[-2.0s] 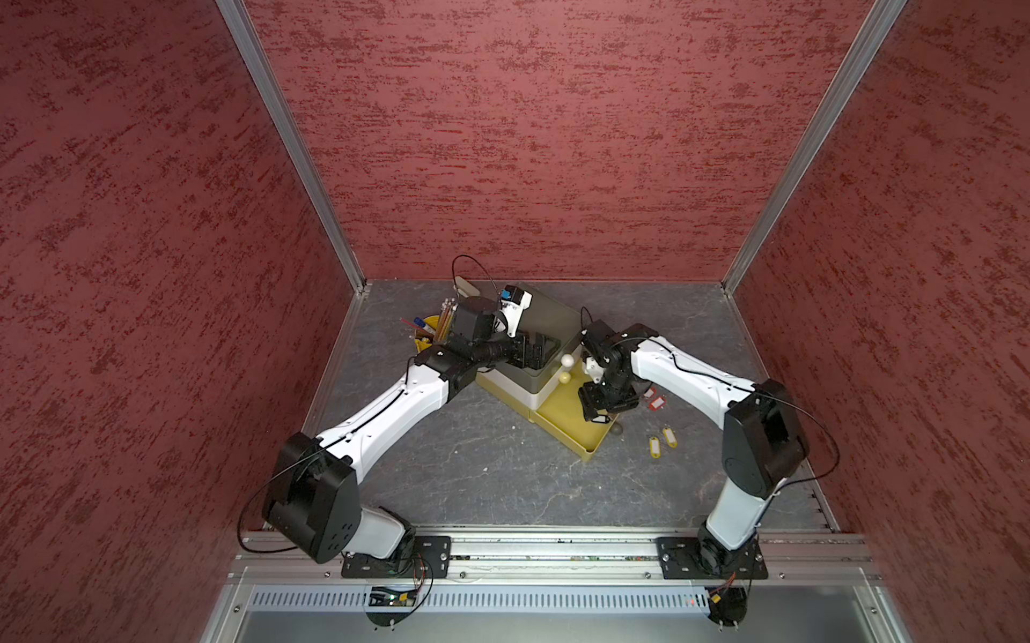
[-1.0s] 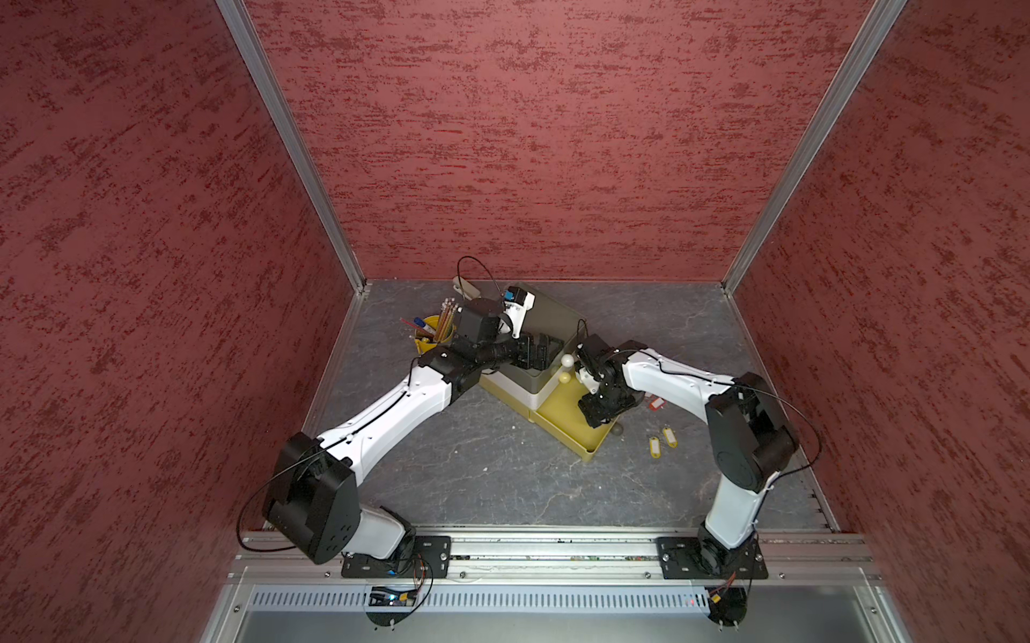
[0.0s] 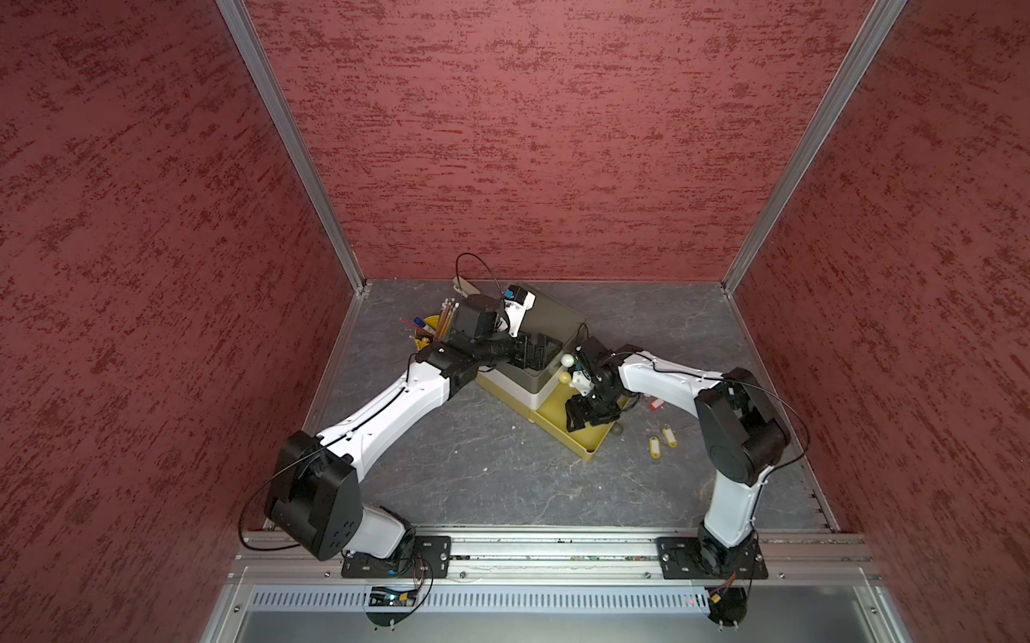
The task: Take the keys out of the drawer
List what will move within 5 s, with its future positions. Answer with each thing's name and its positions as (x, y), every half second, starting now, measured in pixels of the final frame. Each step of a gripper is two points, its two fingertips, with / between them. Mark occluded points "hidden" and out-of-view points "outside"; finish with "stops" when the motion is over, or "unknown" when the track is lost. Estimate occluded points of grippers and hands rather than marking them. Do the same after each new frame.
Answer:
robot's right gripper: (570, 430)/(592, 425) (577, 420)/(601, 417) (572, 418)/(595, 415) (559, 415)/(580, 417) (558, 416)/(580, 418) (565, 419)/(587, 420) (582, 418)/(605, 417) (586, 418)/(602, 415) stops

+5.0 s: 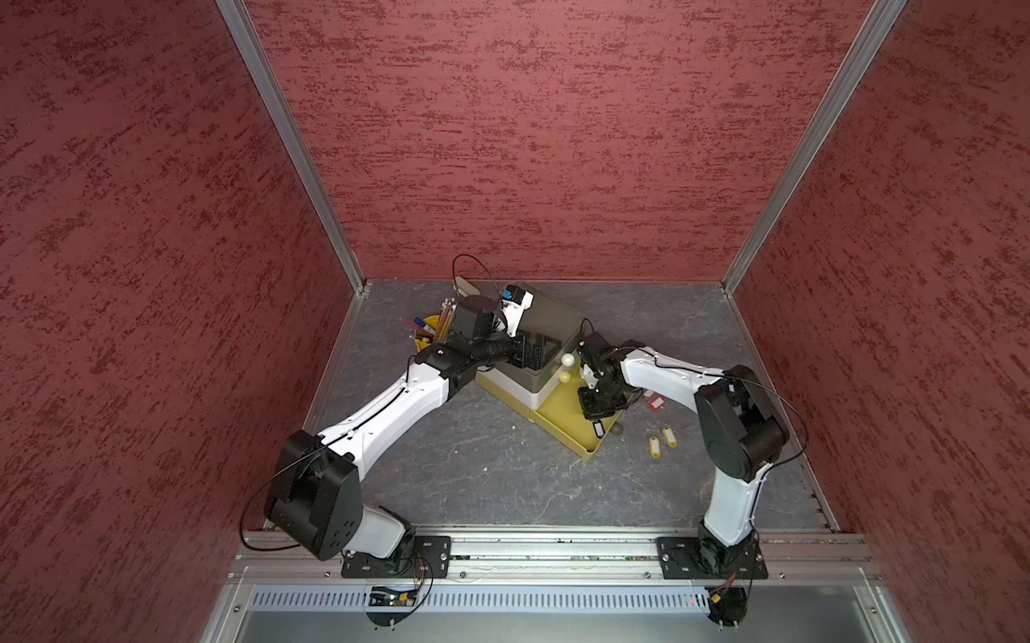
key with black tag: (597, 424) (597, 424) (597, 424) (593, 423) (587, 416) (599, 408) (599, 401) (600, 396) (606, 391) (614, 374) (630, 349)
robot's right gripper: (591, 418)/(591, 418) (584, 403)/(592, 402) (584, 418)/(599, 416) (590, 421)/(598, 419) (592, 417)/(593, 417) (593, 404)/(593, 404) (594, 397)/(595, 397) (600, 392)/(601, 392) (612, 384)/(612, 384) (619, 368)/(619, 368) (635, 344)/(635, 344)

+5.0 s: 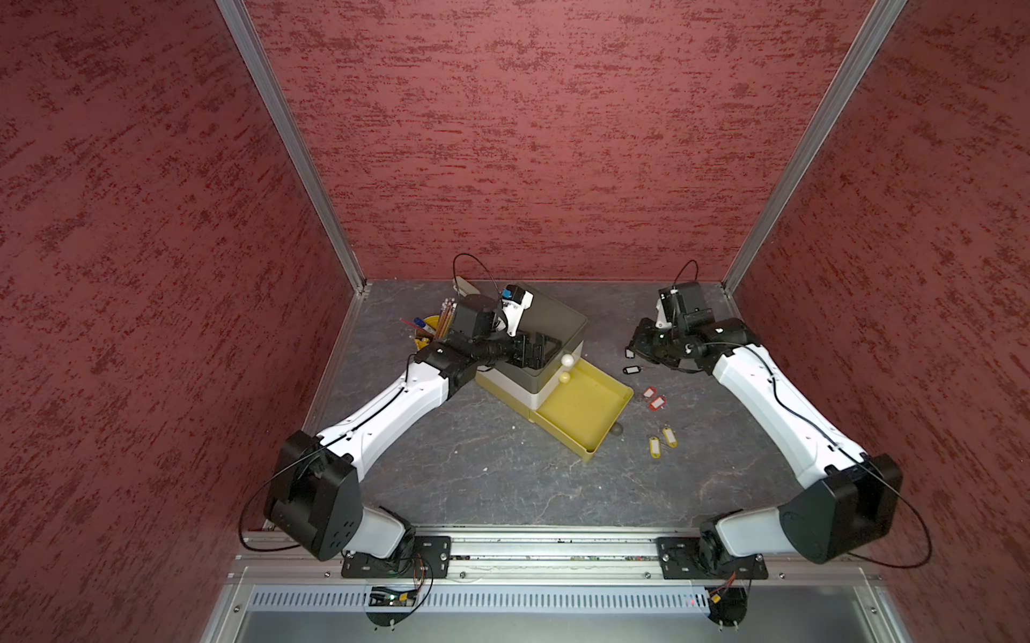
robot's right gripper: (633, 345)/(634, 346) (642, 330)/(642, 331) (639, 340)/(640, 341) (633, 350)/(633, 350) (637, 359)/(637, 359) (637, 356)/(639, 360) (639, 347)/(642, 354) (631, 364)/(638, 376) (633, 388)/(644, 400) (628, 434)/(638, 447) (624, 438)/(633, 450)

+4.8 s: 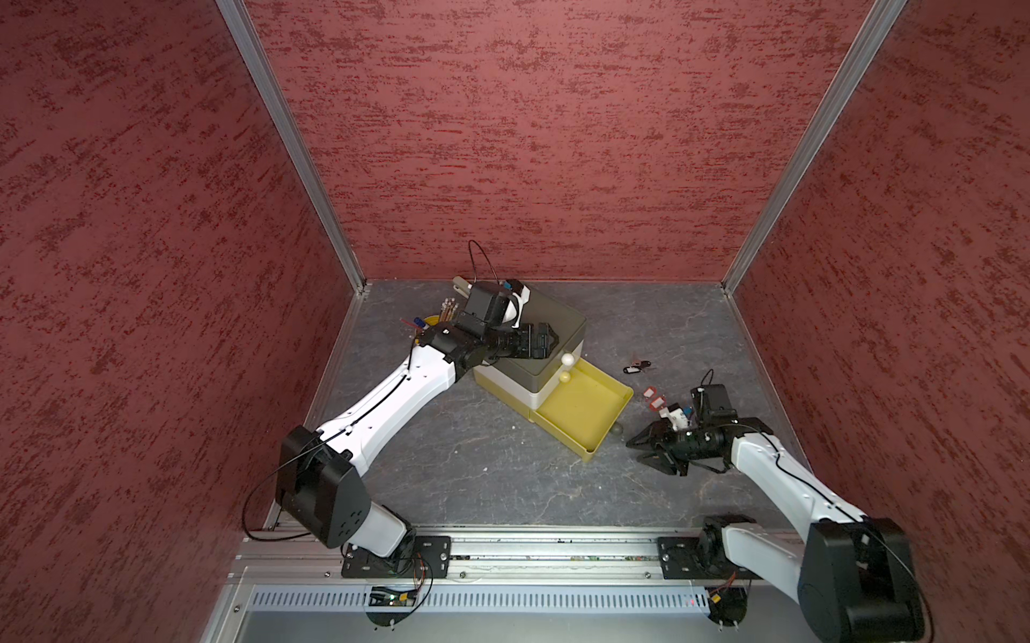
yellow drawer: (581, 408) (581, 408) (581, 408) (578, 406) (573, 402) (561, 394) (548, 385) (535, 377) stops
robot's right gripper: (626, 445)/(636, 459) (621, 429)/(629, 442) (618, 421)/(625, 433) (614, 420)/(619, 431) (608, 416)/(613, 427) (595, 405)/(600, 416) (584, 398)/(589, 408) (569, 389)/(574, 398) stops

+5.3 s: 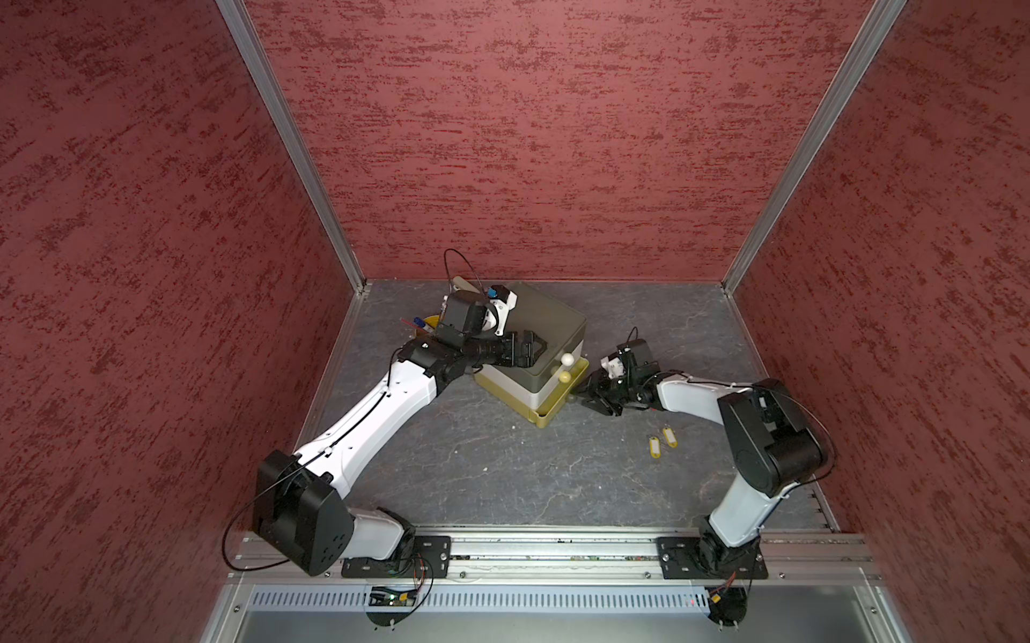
robot's left gripper: (512, 342)/(545, 345) (508, 341)/(543, 343) (504, 339)/(540, 341) (496, 325)/(532, 327) (493, 319)/(530, 321) (487, 326)/(524, 329) (476, 356)/(513, 354) (449, 371)/(489, 366) (407, 377)/(448, 368) (394, 365)/(433, 355) (386, 365)/(423, 354)
robot's right gripper: (572, 392)/(581, 403) (578, 389)/(591, 397) (570, 389)/(582, 397) (565, 381)/(576, 393) (573, 376)/(585, 390) (596, 368)/(608, 380) (627, 320)/(656, 334) (649, 343)/(685, 345) (655, 352)/(692, 352) (649, 364)/(684, 362) (649, 361)/(684, 359)

